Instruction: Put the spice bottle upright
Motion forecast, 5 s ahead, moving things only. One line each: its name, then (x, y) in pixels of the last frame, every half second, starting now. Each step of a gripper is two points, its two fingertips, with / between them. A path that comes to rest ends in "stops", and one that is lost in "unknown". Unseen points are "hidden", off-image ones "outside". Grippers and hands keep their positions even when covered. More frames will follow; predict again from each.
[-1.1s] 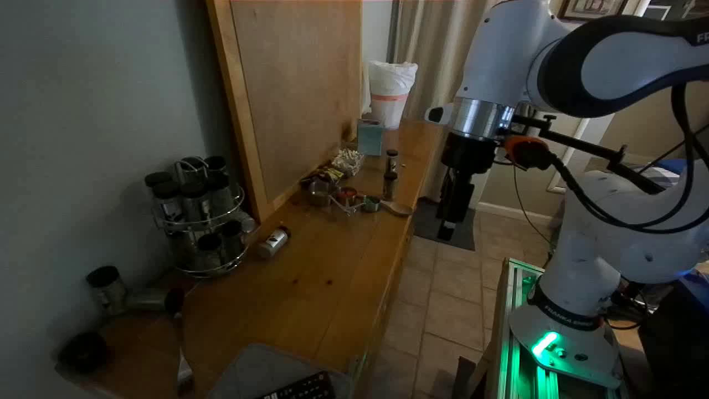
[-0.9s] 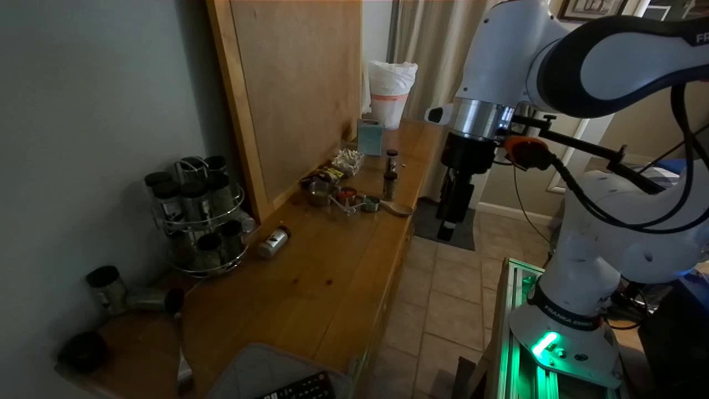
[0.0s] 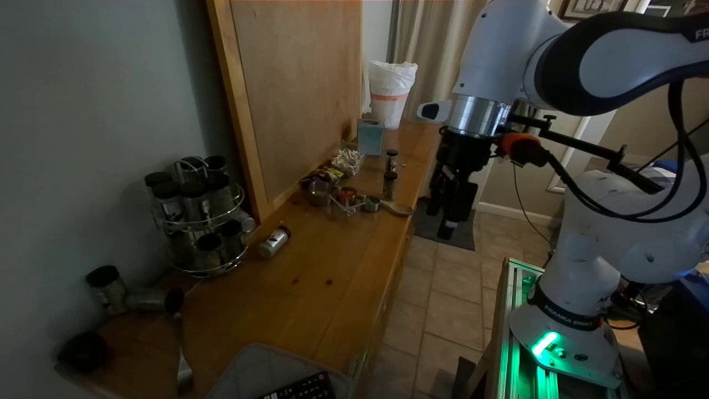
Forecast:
gripper: (431, 214)/(441, 236) (388, 207)/(407, 233) (337, 194)/(362, 214) (299, 211)/(327, 225) (290, 212)/(317, 227) (286, 213)/(314, 228) (274, 215)/(302, 232) (279, 220)/(306, 237) (279, 226)/(305, 243) (277, 228)/(302, 244) (274, 229)/(298, 245)

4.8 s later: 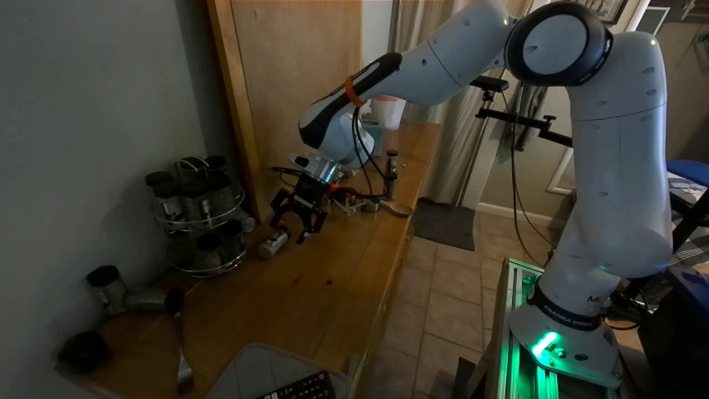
spice bottle with white label: (275, 241) (275, 241) (278, 242) (285, 236) (302, 217) (321, 201) (321, 216) (322, 224) stops
gripper: (275, 229)/(299, 244) (273, 233)/(297, 248) (277, 242)/(290, 250) (280, 233)/(295, 240) (296, 211)/(313, 215) (314, 193)/(332, 196) (315, 216)/(331, 219) (318, 219)/(334, 222) (323, 216)/(339, 220) (320, 212)/(336, 216) (316, 217)/(333, 221)

